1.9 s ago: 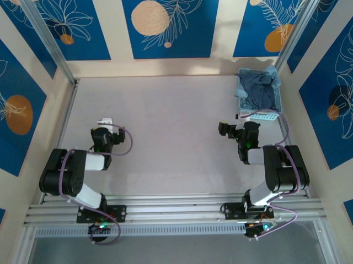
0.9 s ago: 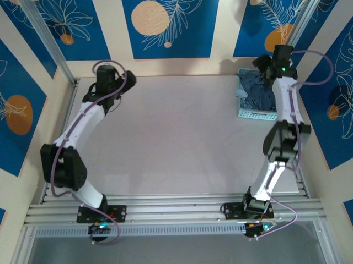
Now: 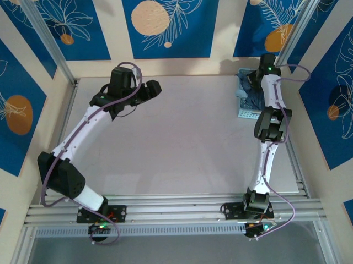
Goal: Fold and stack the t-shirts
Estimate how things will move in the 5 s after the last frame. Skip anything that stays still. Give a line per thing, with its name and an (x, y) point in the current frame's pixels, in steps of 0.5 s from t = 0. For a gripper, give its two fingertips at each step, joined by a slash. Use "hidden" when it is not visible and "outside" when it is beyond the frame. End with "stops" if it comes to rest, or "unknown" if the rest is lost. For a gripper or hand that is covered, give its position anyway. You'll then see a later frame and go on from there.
dark blue t-shirt: (256, 90) (214, 99) (168, 108) (168, 121) (168, 135) (168, 137) (163, 137) (162, 134) (164, 129) (167, 124) (168, 122)
robot's left gripper: (147, 95)/(159, 88) (143, 103)/(155, 97) (114, 112)/(129, 103) (127, 142)/(140, 137) (139, 168)/(150, 162) (143, 158)/(143, 158) (136, 148)/(136, 148) (119, 130)/(119, 130) (108, 107)/(108, 107) (103, 102)/(103, 102) (113, 101)/(120, 97)
robot's right gripper: (251, 83)/(252, 84) (246, 23)/(247, 23) (182, 83)/(182, 83) (195, 140)/(207, 145) (191, 136)/(202, 140) (179, 115)/(190, 118) (166, 114)/(172, 115) (181, 89)/(181, 89) (196, 77)/(197, 77) (205, 85)/(206, 85) (200, 86)/(207, 91)

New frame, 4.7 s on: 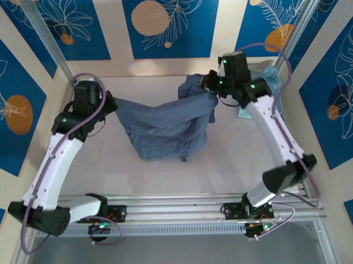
dark blue t-shirt: (168, 122) (168, 123) (167, 123) (167, 124) (165, 117) (164, 110) (166, 114) (171, 127) stops
robot's left gripper: (110, 100)/(110, 100) (119, 117)/(129, 110) (136, 162)/(147, 154) (148, 148)/(148, 148) (133, 109)/(133, 109) (101, 87)/(101, 87) (108, 51)/(108, 51) (115, 93)/(125, 86) (119, 169)/(131, 163) (124, 174)/(135, 169) (129, 164)/(129, 164)
robot's right gripper: (203, 83)/(204, 83) (203, 100)/(213, 107) (205, 134)/(216, 140) (204, 127)/(211, 131) (209, 102)/(209, 102) (221, 82)/(221, 82) (217, 68)/(218, 68) (204, 87)/(213, 94) (205, 132)/(216, 138) (207, 142)/(217, 148) (218, 147)/(228, 154)

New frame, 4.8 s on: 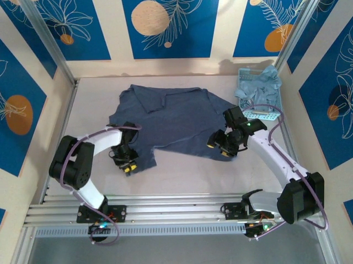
dark blue t-shirt: (172, 127) (172, 126) (172, 125) (164, 123) (151, 120) (138, 116) (144, 78) (151, 51) (157, 100) (159, 116) (161, 123)
robot's left gripper: (129, 170)/(132, 169) (128, 158)/(128, 158) (123, 157)/(123, 157) (123, 149)/(123, 149) (102, 92)/(102, 92) (47, 46)/(47, 46) (94, 40)/(94, 40) (62, 3)/(62, 3) (127, 139)/(127, 139) (131, 161)/(131, 161) (137, 177)/(137, 177)
robot's right gripper: (211, 145)/(221, 151) (225, 147)/(234, 156) (229, 154)/(237, 162) (228, 147)/(229, 147) (223, 84)/(223, 84) (234, 73)/(234, 73) (209, 62)/(209, 63) (237, 24)/(238, 25) (214, 117)/(214, 117) (217, 135)/(218, 135) (228, 140)/(228, 141)

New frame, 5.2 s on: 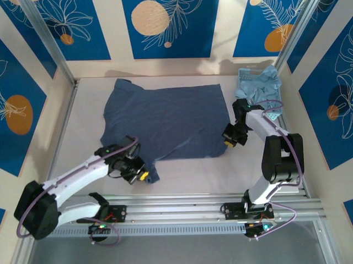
dark blue t-shirt: (162, 125) (164, 129) (164, 131) (164, 131) (164, 131) (164, 131) (163, 133) (165, 131) (166, 127) (166, 122) (166, 120)
robot's left gripper: (146, 176)/(146, 176) (133, 176)/(133, 176) (129, 185)/(130, 185) (128, 186)/(128, 186) (128, 185)/(128, 185) (127, 185)/(127, 185) (126, 183)/(126, 183) (128, 169)/(128, 169) (129, 138)/(129, 138) (124, 126)/(124, 126) (125, 117)/(125, 117)
robot's right gripper: (228, 144)/(228, 144) (234, 153)/(234, 153) (234, 159)/(242, 165) (236, 161)/(239, 164) (235, 157)/(239, 161) (234, 162)/(239, 167) (235, 163)/(235, 163) (232, 161)/(232, 162) (233, 145)/(233, 146) (233, 136)/(233, 136) (230, 128)/(230, 129)

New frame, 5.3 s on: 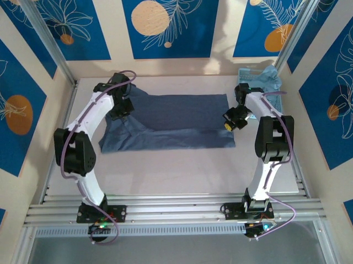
dark blue t-shirt: (166, 119) (166, 119) (166, 119) (166, 119) (165, 124) (163, 141) (163, 147) stops
robot's left gripper: (125, 115)/(125, 115) (124, 107)/(130, 105) (99, 146)/(108, 138) (106, 148)/(110, 142) (104, 144)/(104, 144) (97, 171)/(97, 171) (98, 163)/(106, 153) (128, 166)/(136, 159) (135, 157)/(135, 157) (142, 146)/(142, 146) (147, 140)/(148, 140)
robot's right gripper: (228, 128)/(229, 129) (227, 122)/(230, 125) (227, 132)/(237, 140) (228, 140)/(234, 148) (232, 144)/(232, 144) (236, 166)/(236, 167) (228, 147)/(238, 158) (194, 138)/(205, 145) (192, 137)/(202, 143) stops

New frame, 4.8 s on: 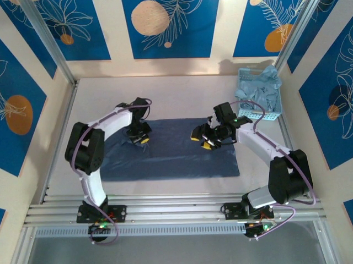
robot's left gripper: (145, 141)/(145, 141) (152, 139)/(152, 139) (139, 127)/(149, 126) (118, 152)/(121, 150) (103, 146)/(111, 140) (113, 102)/(120, 97) (123, 106)/(129, 101) (126, 112)/(128, 111) (124, 108)/(124, 108) (120, 98)/(120, 98) (120, 98)/(120, 98)
robot's right gripper: (192, 138)/(201, 144) (191, 140)/(200, 146) (191, 141)/(199, 147) (201, 143)/(207, 147) (194, 142)/(202, 146) (206, 112)/(213, 117) (206, 114)/(213, 118) (206, 113)/(213, 117) (207, 112)/(215, 116) (213, 110)/(220, 114) (219, 115)/(225, 118)

